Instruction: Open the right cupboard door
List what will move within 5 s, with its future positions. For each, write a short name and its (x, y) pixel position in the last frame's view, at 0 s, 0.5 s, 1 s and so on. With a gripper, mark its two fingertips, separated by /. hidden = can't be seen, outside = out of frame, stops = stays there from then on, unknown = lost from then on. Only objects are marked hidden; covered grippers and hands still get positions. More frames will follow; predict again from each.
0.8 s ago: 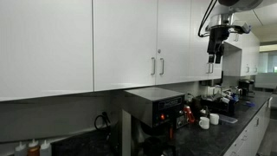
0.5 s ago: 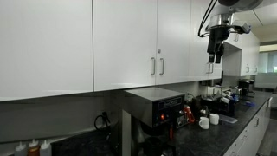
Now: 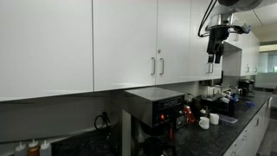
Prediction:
gripper: (217, 63)/(211, 63) (206, 66)/(200, 66) (193, 70)/(187, 69) (184, 70)/(177, 70) (176, 68)/(169, 69) (170, 65)/(163, 66) (170, 64)/(162, 66) (169, 64)/(161, 66) (168, 65)/(160, 66) (165, 65)/(161, 66) (163, 66)/(162, 66)

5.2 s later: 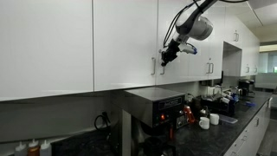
white cupboard door: (174, 41) (177, 41) (184, 42) (193, 42) (201, 42) (205, 42) stops
gripper: (164, 66)/(163, 66) (172, 66)/(172, 66) (186, 66)/(186, 66) (201, 66)/(201, 66) (213, 66)/(214, 66) (225, 62)/(230, 60) (245, 44)/(257, 32) (251, 38)/(257, 25) (262, 30)/(265, 18) (271, 26)/outside (266, 30)/outside

